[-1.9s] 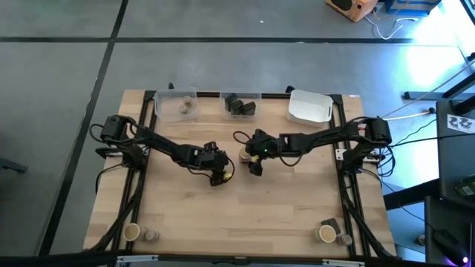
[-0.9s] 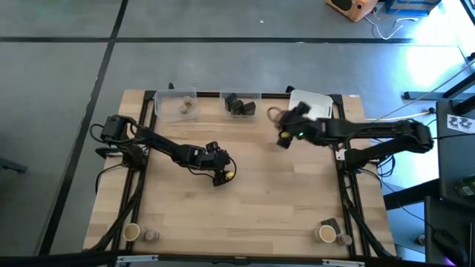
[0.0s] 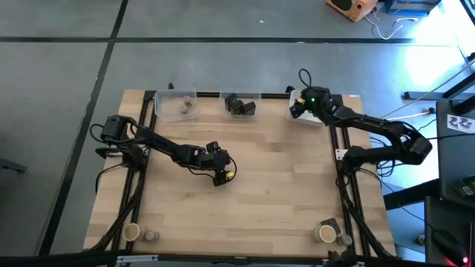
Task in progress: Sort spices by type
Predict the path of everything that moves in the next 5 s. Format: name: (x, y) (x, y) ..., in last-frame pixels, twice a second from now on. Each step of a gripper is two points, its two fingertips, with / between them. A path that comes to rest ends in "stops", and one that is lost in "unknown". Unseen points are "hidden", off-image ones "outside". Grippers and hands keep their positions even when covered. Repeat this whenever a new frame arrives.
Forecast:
tan-lidded spice canister: (324, 234) (324, 234) (324, 234) (324, 234) (324, 234) (324, 234) (324, 234) (324, 234) (324, 234) (324, 234) (322, 224)
robot's right gripper: (296, 99)/(307, 94) (292, 101)/(304, 95) (294, 103)/(308, 95) (299, 133)/(307, 120) (298, 149)/(305, 134) (308, 176)/(314, 161) (317, 207)/(325, 192) (323, 239)/(333, 223) (320, 244)/(330, 228) (320, 239)/(327, 227) (316, 233)/(323, 221)

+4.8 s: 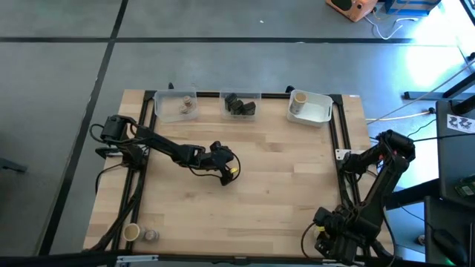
tan-lidded spice canister: (324, 234) (318, 209) (315, 194) hidden hidden hidden hidden hidden hidden (311, 109) (311, 109)
robot's left gripper: (233, 157)/(238, 170) (233, 157)/(238, 170) (232, 157)/(237, 170) (229, 161)/(232, 175) (217, 160)/(220, 174) (215, 162)/(218, 175) (215, 162)/(218, 175) (215, 162)/(218, 176) (216, 163)/(219, 176) (216, 163)/(219, 176) (235, 169)/(233, 185)
robot's right gripper: (318, 238)/(326, 226) (312, 220)/(319, 207) (308, 176)/(316, 164) (308, 141)/(317, 130) (309, 117)/(320, 108) (310, 109)/(321, 103) (306, 110)/(316, 104) (306, 110)/(317, 103) (308, 111)/(322, 101) (307, 102)/(323, 92) (274, 128)/(283, 113)

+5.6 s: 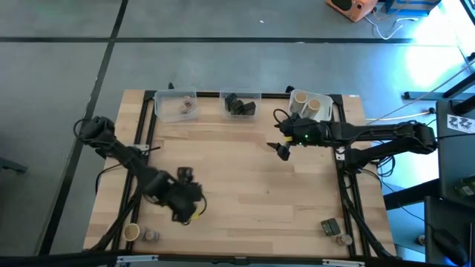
robot's left gripper: (197, 186)/(195, 203) (155, 211)/(157, 229) (133, 220)/(136, 238) (131, 225)/(134, 243) (131, 221)/(133, 239) (131, 222)/(133, 240) (134, 224)/(136, 241) (135, 225)/(137, 240) (141, 207)/(144, 221) (182, 181)/(184, 195) (216, 161)/(219, 173)
robot's right gripper: (268, 143)/(275, 126) (264, 141)/(271, 125) (259, 144)/(267, 129) (257, 143)/(265, 129) (257, 143)/(265, 129) (257, 143)/(265, 128) (257, 143)/(266, 128) (257, 142)/(266, 127) (257, 142)/(266, 128) (258, 145)/(265, 130) (264, 150)/(269, 133)

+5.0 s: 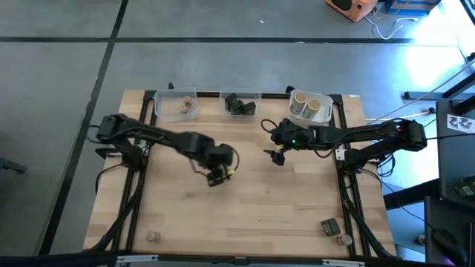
tan-lidded spice canister: hidden hidden (226, 166) (226, 166) (227, 166) (229, 165) (230, 163) (240, 153) (269, 128) hidden hidden
robot's left gripper: (216, 161)/(219, 173) (226, 160)/(229, 172) (221, 155)/(222, 171) (210, 159)/(212, 175) (217, 157)/(220, 172) (221, 156)/(224, 171) stops
robot's right gripper: (264, 150)/(269, 133) (265, 150)/(269, 132) (262, 151)/(265, 133) (241, 168)/(239, 150) (226, 171)/(225, 152) (226, 174)/(224, 156) (226, 171)/(226, 158) (233, 159)/(234, 145) (262, 129)/(268, 116) (291, 107)/(302, 99) (295, 106)/(306, 100)

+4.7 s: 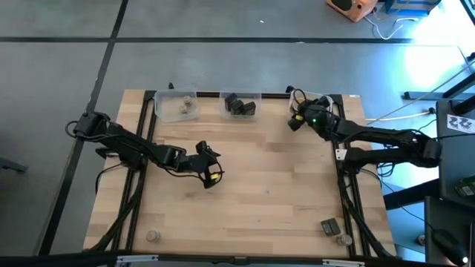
robot's left gripper: (221, 156)/(225, 171) (221, 156)/(225, 171) (221, 156)/(225, 171) (220, 156)/(223, 172) (226, 158)/(227, 175) (221, 183)/(219, 202) (190, 216)/(189, 235) (153, 230)/(157, 247) (151, 228)/(154, 243) (156, 230)/(157, 238) (162, 221)/(163, 229)
robot's right gripper: (293, 107)/(304, 100) (296, 109)/(307, 103) (293, 112)/(305, 107) (292, 110)/(306, 102) (278, 127)/(288, 112) (263, 155)/(269, 138) (255, 176)/(258, 158) (251, 179)/(255, 162) stops

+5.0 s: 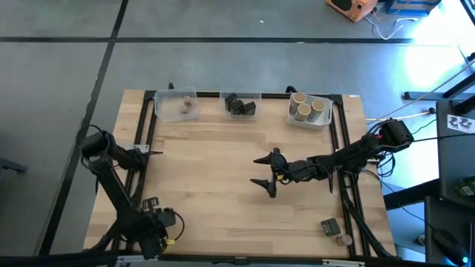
robot's left gripper: (162, 221)/(163, 229) (176, 189)/(178, 197) (187, 141)/(191, 148) (177, 105)/(183, 110) (171, 98)/(177, 101) (170, 100)/(176, 103) (169, 98)/(178, 104) (176, 94)/(186, 101) (207, 115)/(214, 125) (220, 151)/(225, 162) (226, 168)/(229, 180)
robot's right gripper: (251, 179)/(254, 162) (251, 179)/(254, 160) (251, 176)/(253, 157) (254, 164)/(257, 146) (255, 162)/(259, 144) (255, 162)/(259, 144) (256, 162)/(259, 145) (255, 163)/(259, 145) (262, 172)/(264, 154) (288, 187)/(291, 168) (314, 214)/(324, 200)

